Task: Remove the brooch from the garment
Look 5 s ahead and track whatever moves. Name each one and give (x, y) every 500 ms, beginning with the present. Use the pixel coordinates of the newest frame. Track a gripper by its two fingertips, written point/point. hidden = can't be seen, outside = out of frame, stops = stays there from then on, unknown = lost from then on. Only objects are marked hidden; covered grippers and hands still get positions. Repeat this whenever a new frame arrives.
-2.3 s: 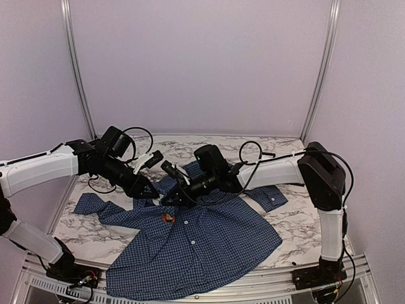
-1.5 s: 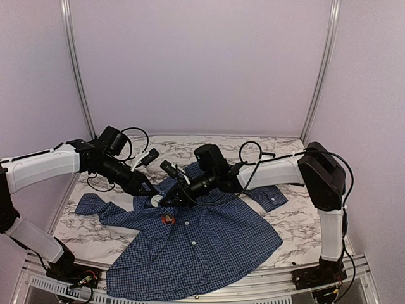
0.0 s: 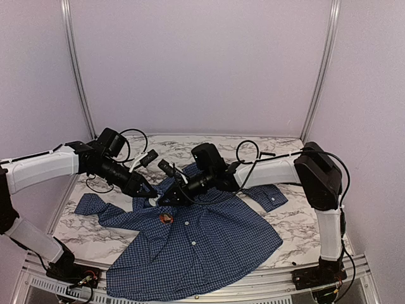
round orange brooch with white back: (154, 200) (151, 198) (147, 196) (144, 193) (151, 199) (153, 201) (154, 202) (154, 202) (155, 201) (154, 191) (155, 183)
round red portrait brooch: (166, 219) (163, 216) (160, 214) (158, 212) (163, 217) (165, 218) (165, 219) (165, 219) (166, 218) (163, 213) (161, 207)
robot's left gripper: (154, 194)/(156, 195) (156, 197)/(156, 197) (147, 197)/(147, 197) (143, 189)/(143, 189) (152, 195)/(152, 195) (154, 197)/(154, 197) (154, 197)/(154, 197) (155, 199)/(155, 199) (156, 198)/(156, 198) (153, 187)/(153, 187) (151, 179)/(151, 179)
robot's right gripper: (160, 204)/(160, 203) (160, 205)/(160, 205) (159, 202)/(160, 200) (156, 198)/(156, 198) (152, 184)/(155, 179) (154, 190)/(156, 186) (155, 192)/(156, 190) (159, 192)/(159, 192) (166, 184)/(166, 184) (168, 185)/(168, 185) (164, 186)/(164, 186)

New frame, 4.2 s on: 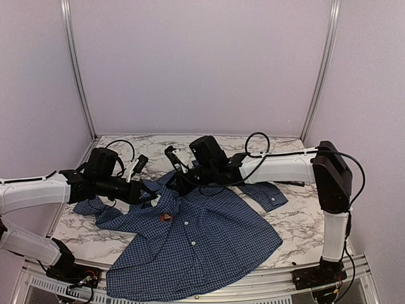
round orange brooch with white back: (156, 200) (155, 187) (157, 179) (159, 174) (160, 173) (162, 171) (163, 171) (164, 172) (163, 178) (162, 184) (161, 188)
round red portrait brooch: (166, 217) (162, 211) (161, 203) (159, 198) (159, 197) (159, 196) (159, 196) (160, 198) (161, 204) (163, 210) (164, 214)
robot's left gripper: (155, 196)/(155, 196) (153, 186)/(153, 186) (150, 175)/(150, 175) (156, 174)/(156, 174) (156, 172)/(156, 172) (157, 170)/(157, 170) (157, 168)/(157, 168) (158, 169)/(158, 169) (146, 167)/(149, 166) (149, 170)/(153, 172) (153, 183)/(157, 186)
robot's right gripper: (168, 185)/(168, 185) (166, 186)/(166, 186) (165, 188)/(165, 188) (159, 190)/(159, 190) (167, 188)/(172, 186) (168, 178)/(172, 176) (164, 180)/(167, 179) (164, 177)/(164, 177) (164, 184)/(164, 184) (165, 192)/(165, 191) (166, 195)/(166, 195)

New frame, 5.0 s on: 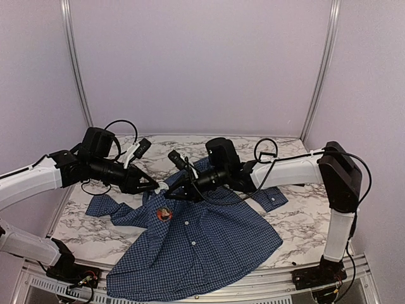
round orange brooch with white back: (161, 188) (162, 189) (162, 190) (161, 189) (158, 185) (158, 181) (158, 178) (160, 178) (161, 178) (162, 179) (162, 182)
round red portrait brooch: (164, 214) (165, 215) (166, 215) (164, 214) (162, 210) (162, 207) (162, 204) (163, 205) (163, 205) (165, 206) (165, 208)
robot's right gripper: (166, 195)/(166, 195) (166, 196)/(166, 195) (167, 197)/(167, 197) (165, 195)/(166, 193) (164, 191)/(166, 187) (162, 182)/(164, 182) (162, 180)/(163, 180) (162, 181)/(163, 181) (162, 182)/(163, 182) stops

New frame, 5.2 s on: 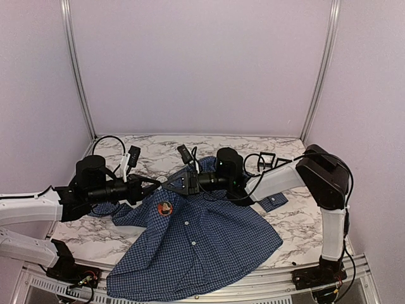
round orange brooch with white back: (161, 182) (160, 184) (158, 184) (157, 184) (157, 185) (156, 188) (153, 190) (151, 185) (152, 176) (159, 164) (163, 161)
round red portrait brooch: (165, 208) (164, 210) (163, 210) (162, 210) (161, 210) (161, 211) (160, 211) (162, 214) (167, 220) (172, 228) (173, 230)
robot's left gripper: (160, 184)/(160, 184) (158, 185)/(158, 185) (156, 185)/(156, 185) (155, 184)/(155, 184) (154, 185)/(154, 185) (154, 187)/(154, 187) (151, 192)/(151, 192) (147, 186)/(147, 186) (149, 176)/(149, 176) (156, 164)/(156, 164) (163, 162)/(163, 162)
robot's right gripper: (163, 186)/(163, 186) (163, 186)/(164, 185) (164, 183)/(166, 181) (165, 189)/(168, 187) (165, 194)/(165, 194) (166, 193)/(166, 193) (166, 193)/(166, 192) (166, 193)/(166, 193) (166, 184)/(171, 180) (171, 176)/(175, 170) (171, 165)/(173, 161)

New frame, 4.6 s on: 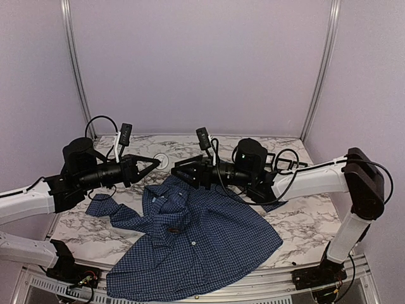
robot's right gripper: (172, 171)/(175, 166) (170, 163)/(172, 160) (167, 167)/(168, 165) (167, 166)/(168, 166) (166, 166)/(166, 165) (165, 166)/(165, 165) (165, 164)/(165, 164) (165, 163)/(165, 163) (164, 162)/(164, 162) (163, 161)/(165, 161) (168, 154)/(171, 153)

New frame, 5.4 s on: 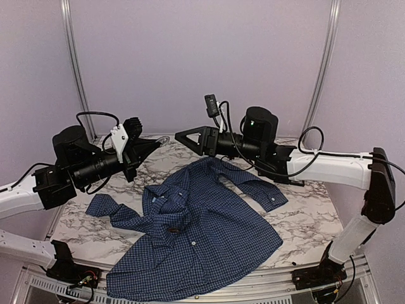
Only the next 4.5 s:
round orange brooch with white back: (163, 141) (169, 156) (170, 158) (170, 157) (171, 156) (171, 155) (171, 154) (171, 150) stops
robot's left gripper: (159, 143)/(159, 143) (167, 157)/(167, 157) (168, 161)/(168, 161) (168, 158)/(168, 158) (170, 159)/(170, 159) (169, 155)/(169, 155) (171, 155)/(171, 155) (171, 154)/(171, 154) (169, 149)/(172, 158) (157, 145)/(169, 165)
robot's right gripper: (176, 136)/(182, 135) (188, 138)/(192, 140) (186, 141)/(189, 144) (181, 150)/(183, 153) (180, 148)/(181, 151) (179, 151)/(180, 153) (178, 150)/(179, 152) (178, 150)/(178, 151) stops

